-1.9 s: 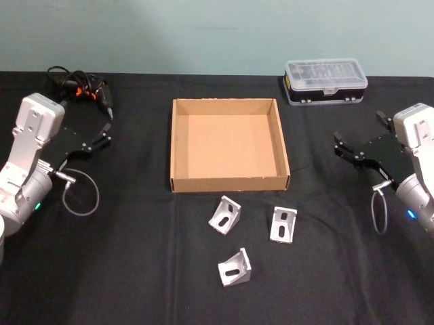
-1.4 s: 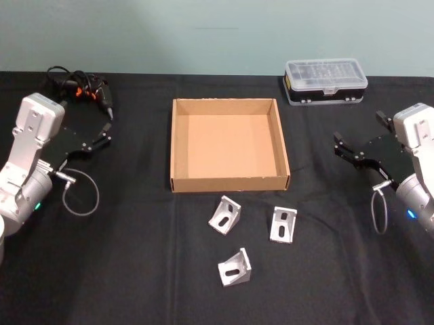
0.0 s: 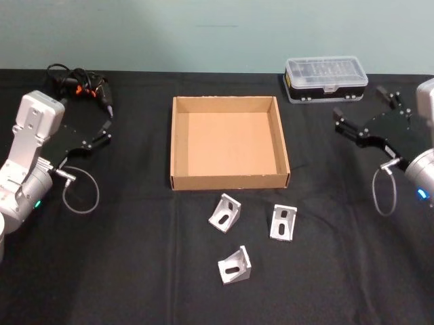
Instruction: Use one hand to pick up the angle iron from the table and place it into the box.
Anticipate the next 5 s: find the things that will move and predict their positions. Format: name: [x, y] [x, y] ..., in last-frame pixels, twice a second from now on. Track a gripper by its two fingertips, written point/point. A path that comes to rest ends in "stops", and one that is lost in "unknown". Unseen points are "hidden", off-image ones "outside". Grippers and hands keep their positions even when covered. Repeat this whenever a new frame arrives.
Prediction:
silver angle bracket: [283, 225] [283, 225] [283, 225] [283, 225] [283, 225] [283, 225] [283, 225] [283, 225] [283, 226] [279, 229] [275, 218]
robot's right gripper: [337, 114]/[378, 92] [335, 94]/[372, 68] [304, 132]/[329, 97] [289, 181]/[308, 144] [286, 219]/[301, 182] [283, 228]/[297, 192] [277, 232]/[291, 196] [276, 230]/[287, 200] [279, 217]/[284, 204] [281, 212]/[282, 209] [278, 206]/[279, 203]

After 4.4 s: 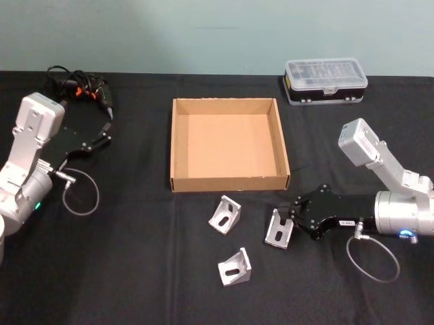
silver angle bracket: [279, 229] [277, 227] [271, 180] [263, 137] [252, 127] [249, 131] [257, 130] stops
robot's right gripper: [282, 212]/[282, 209] [279, 210]/[280, 207] [274, 166]/[275, 163] [267, 121]/[269, 119] [255, 115]/[257, 113] [252, 118]/[253, 116] [250, 122]/[256, 113] [246, 123]/[262, 101] [249, 101]/[275, 71] [249, 112]/[276, 80] [241, 164]/[264, 130]

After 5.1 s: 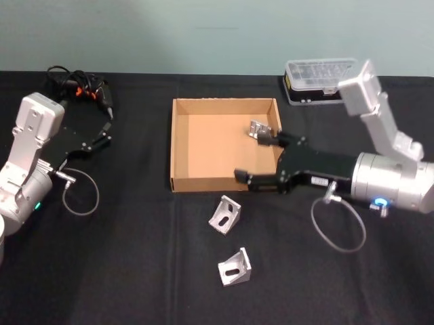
silver angle bracket: [225, 215] [225, 215] [225, 215] [225, 215] [225, 215] [225, 215] [224, 216] [224, 221] [216, 200] [230, 142] [248, 140]
robot's right gripper: [238, 176]/[259, 141] [233, 204]/[254, 169] [226, 212]/[247, 179] [222, 225]/[242, 192] [222, 229]/[242, 196] [220, 227]/[239, 199] [223, 218]/[232, 204] [228, 211]/[230, 208] [220, 186]/[223, 183] [235, 132]/[238, 129] [253, 133]/[256, 130]

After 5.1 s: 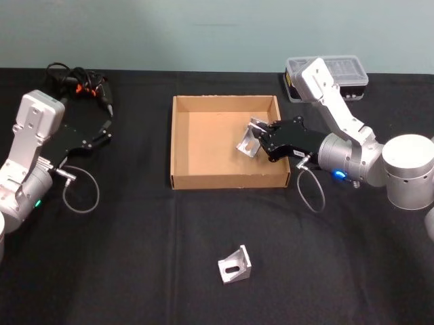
silver angle bracket: [252, 139] [258, 143] [264, 142] stops
robot's right gripper: [256, 134]/[259, 131] [259, 136]/[265, 130] [252, 141]/[270, 123] [249, 134]/[277, 106] [251, 124]/[278, 91] [264, 156]/[281, 115] [257, 215]/[265, 172] [245, 249]/[247, 203] [248, 273]/[242, 224] [249, 281]/[241, 232] [248, 286]/[239, 238]

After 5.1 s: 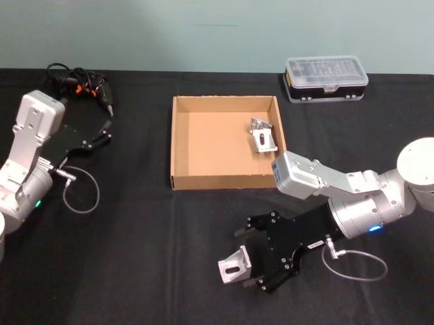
silver angle bracket: [235, 268] [235, 268] [235, 268] [233, 263] [226, 232] [218, 173] [213, 136] [209, 136] [206, 149] stops
robot's right gripper: [249, 287]/[239, 239] [252, 292]/[241, 244] [247, 280]/[240, 243] [242, 271]/[239, 249] [236, 252]/[233, 229] [223, 166]/[228, 146] [218, 142]/[225, 125] [213, 143]/[220, 126] [205, 152]/[218, 126] [202, 150]/[223, 117] [243, 119]/[274, 89]

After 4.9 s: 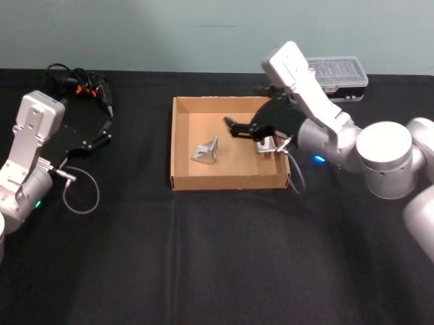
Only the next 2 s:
robot's right gripper: [227, 123]/[256, 92] [292, 118]/[329, 92] [302, 121]/[340, 96] stops

